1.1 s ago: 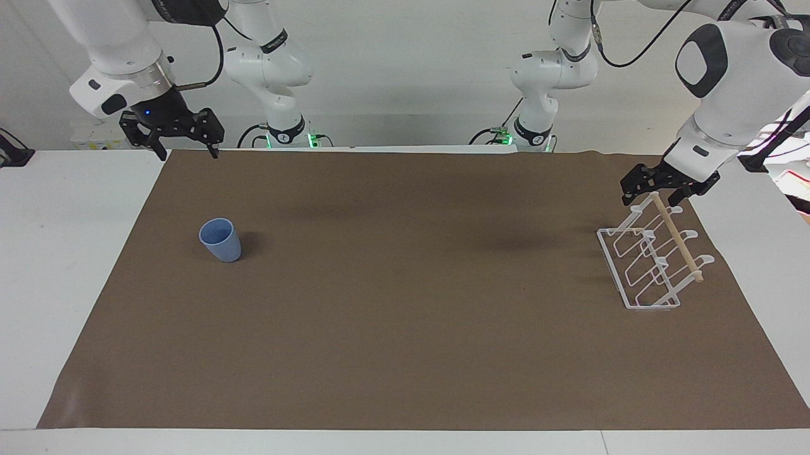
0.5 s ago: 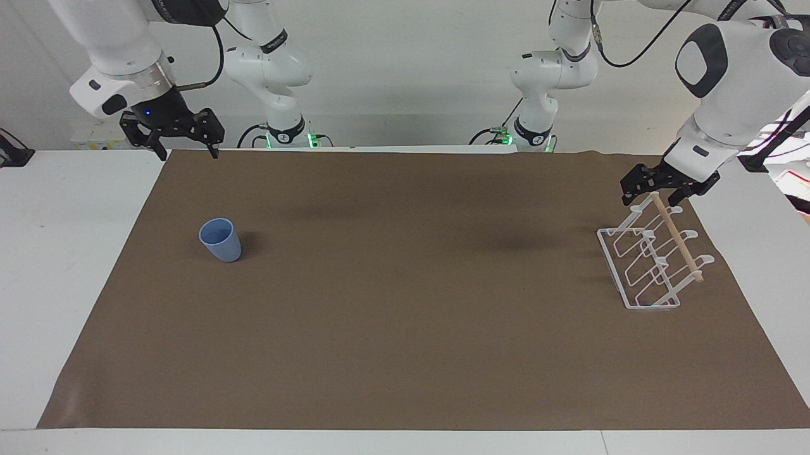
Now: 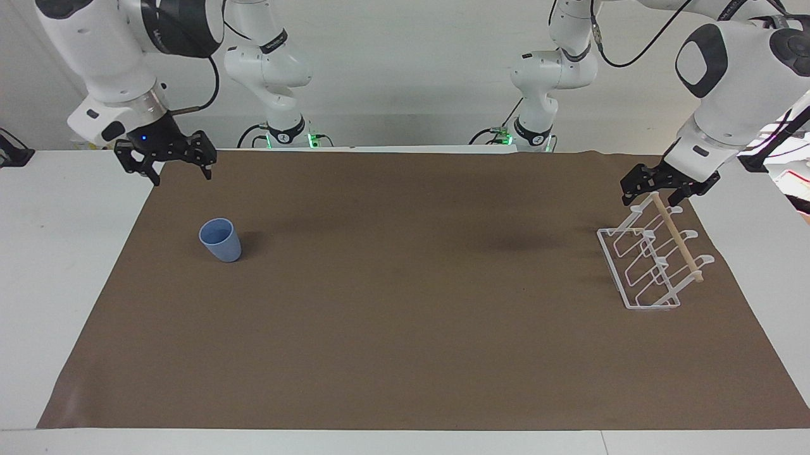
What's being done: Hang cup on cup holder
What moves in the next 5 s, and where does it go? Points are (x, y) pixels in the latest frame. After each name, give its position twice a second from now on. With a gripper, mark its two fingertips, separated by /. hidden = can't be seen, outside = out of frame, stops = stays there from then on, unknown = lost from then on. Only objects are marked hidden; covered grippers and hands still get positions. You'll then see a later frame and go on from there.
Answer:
blue cup: (220, 240) (220, 240) (220, 240) (223, 238) (226, 235) (281, 233) (359, 239) (419, 232) (456, 216) (467, 211) (465, 213)
robot's left gripper: (628, 201)/(671, 201) (628, 201)/(671, 201) (628, 201)/(671, 201) (628, 201)/(671, 201) (628, 201)/(671, 201) (628, 201)/(671, 201) (622, 194)/(665, 193) (546, 198)/(571, 181) (493, 223)/(497, 193) (475, 241)/(479, 210) (473, 240)/(475, 217)
robot's right gripper: (160, 181)/(208, 176) (172, 229)/(213, 219) (179, 242)/(215, 230) (195, 245)/(213, 238) (207, 240)/(209, 239) (262, 231)/(263, 230) (346, 234)/(347, 234) (410, 228)/(411, 228) (441, 212)/(443, 212) (452, 207)/(453, 207) (449, 210)/(450, 210)

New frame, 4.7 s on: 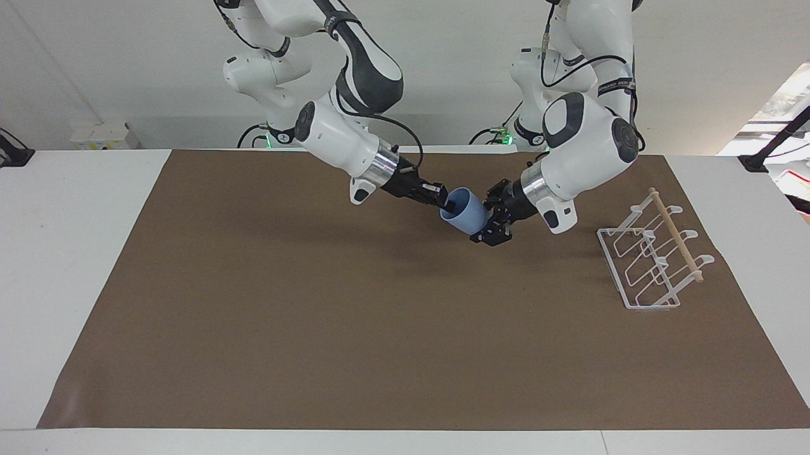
blue cup: (466, 212) (464, 213) (494, 226) (564, 230) (629, 231) (669, 236) (668, 250) (650, 262) (648, 266) stops
robot's left gripper: (475, 240)/(478, 215) (473, 240)/(475, 217) (503, 251)/(501, 226) (573, 243)/(575, 218) (678, 241)/(674, 210) (697, 241)/(687, 211) (699, 254)/(688, 226) (675, 268)/(664, 241) (695, 254)/(673, 224) (736, 216)/(711, 182) (748, 210)/(732, 170)
robot's right gripper: (451, 209)/(452, 209) (448, 210)/(450, 210) (401, 220)/(425, 220) (257, 211)/(296, 214) (163, 157)/(213, 160) (154, 155)/(203, 156) stops

